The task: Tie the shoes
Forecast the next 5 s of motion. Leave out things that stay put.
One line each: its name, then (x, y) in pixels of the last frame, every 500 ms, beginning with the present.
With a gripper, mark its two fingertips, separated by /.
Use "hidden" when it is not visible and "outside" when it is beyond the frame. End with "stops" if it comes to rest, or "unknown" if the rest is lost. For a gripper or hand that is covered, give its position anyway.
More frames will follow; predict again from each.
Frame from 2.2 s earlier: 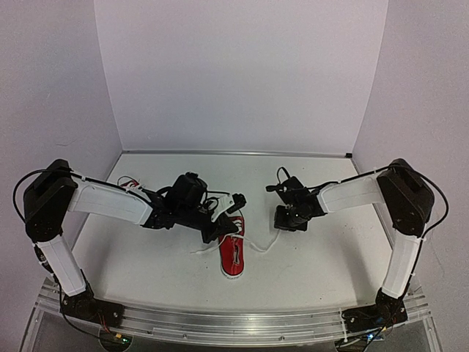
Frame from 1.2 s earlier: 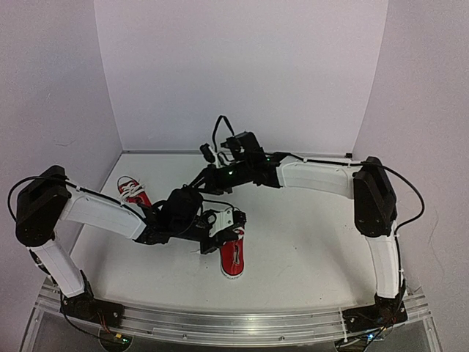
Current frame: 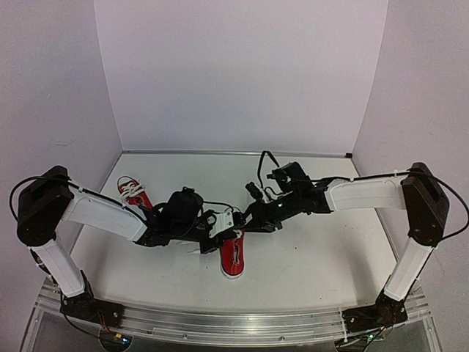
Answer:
white shoelace: (218, 237) (218, 237) (218, 237) (218, 237) (218, 237) (219, 237) (220, 235) (220, 233) (223, 238) (226, 241) (229, 241)
left gripper: (238, 235)/(237, 237) (238, 235)/(237, 237) (238, 235)/(237, 237) (237, 233)/(236, 237) (202, 219)/(203, 222) (192, 242)/(196, 242) (189, 234)/(192, 234) (185, 229)/(187, 229) (185, 256)/(187, 255) (204, 278)/(206, 276) (233, 284)/(235, 284)

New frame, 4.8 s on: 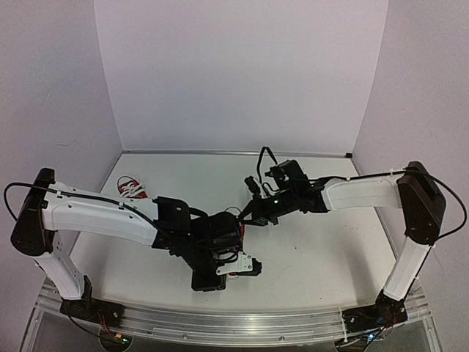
left gripper: (222, 288)/(224, 287) (249, 279)/(251, 279) (276, 269)/(277, 271) (278, 272)/(280, 275) (262, 260)/(264, 263) (224, 230)/(226, 233) (215, 224)/(217, 228) (217, 229)/(219, 233) (219, 230)/(220, 234) (222, 228)/(223, 232) (225, 227)/(225, 230)
right gripper: (236, 220)/(237, 222) (236, 217)/(237, 220) (237, 215)/(237, 217) (236, 216)/(236, 218) (232, 217)/(233, 219) (225, 218)/(226, 220) (221, 219)/(222, 222) (218, 221)/(219, 224) (221, 223)/(223, 226) (227, 227)/(230, 230) (228, 229)/(231, 231)

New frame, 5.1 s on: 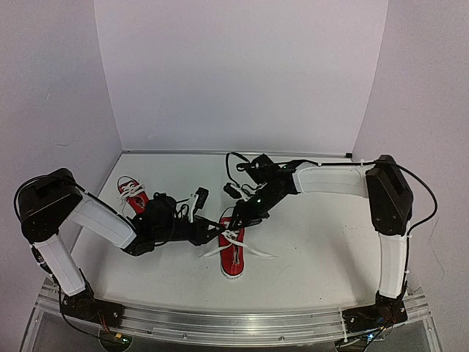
left gripper: (225, 227)/(225, 230) (224, 226)/(224, 228) (223, 225)/(223, 227) (220, 225)/(220, 227) (219, 226)/(219, 228) (212, 227)/(212, 229) (219, 234)/(219, 237) (227, 239)/(227, 241) (230, 238)/(230, 241) (231, 237)/(231, 239) (232, 232)/(232, 234)
right gripper: (228, 229)/(231, 231) (226, 232)/(229, 233) (227, 232)/(230, 233) (233, 230)/(235, 231) (238, 228)/(239, 231) stops

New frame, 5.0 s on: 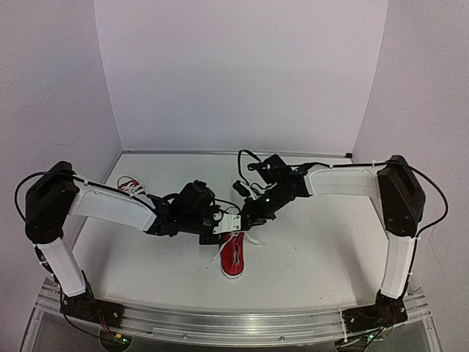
right gripper: (238, 225)/(240, 227) (239, 225)/(240, 227) (237, 228)/(239, 230) (238, 228)/(239, 230) (240, 225)/(242, 228) (247, 217)/(251, 220) (250, 220)/(254, 224) (248, 229)/(251, 232) (244, 233)/(247, 236) stops

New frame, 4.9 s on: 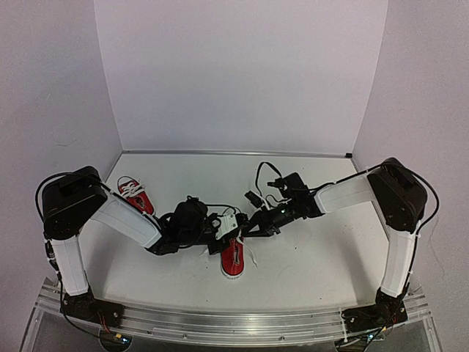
left gripper: (238, 234)/(238, 236) (237, 233)/(237, 236) (235, 232)/(236, 235) (226, 237)/(228, 241) (233, 215)/(235, 220) (236, 210)/(237, 213) (236, 214)/(237, 217) (228, 217)/(228, 220) (221, 216)/(221, 219) (217, 215)/(217, 218) (216, 215)/(216, 218)
right gripper: (241, 233)/(243, 236) (240, 233)/(243, 236) (241, 234)/(243, 237) (241, 232)/(243, 234) (238, 232)/(240, 235) (237, 230)/(238, 232) (237, 230)/(239, 232) (241, 234)/(243, 236) (251, 235)/(253, 237) (260, 237)/(261, 240) (261, 237)/(262, 239)

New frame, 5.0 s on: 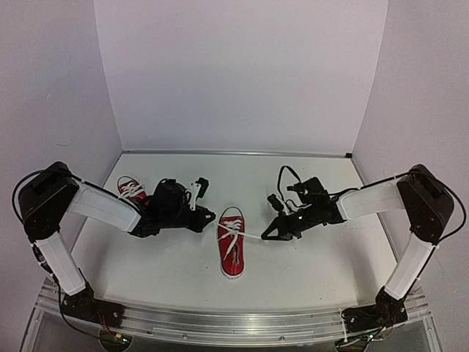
left gripper: (215, 215)/(215, 218) (211, 210)/(212, 214) (218, 237)/(219, 241) (231, 251)/(231, 256) (250, 249)/(250, 253) (246, 239)/(246, 244) (219, 221)/(219, 225) (221, 232)/(222, 237) (224, 237)/(224, 241) stops
right gripper: (261, 237)/(262, 239) (258, 233)/(264, 237) (257, 227)/(266, 233) (259, 230)/(267, 235) (260, 231)/(268, 236) (260, 231)/(269, 236) (258, 231)/(267, 235) (253, 231)/(261, 235) (248, 229)/(255, 234) stops

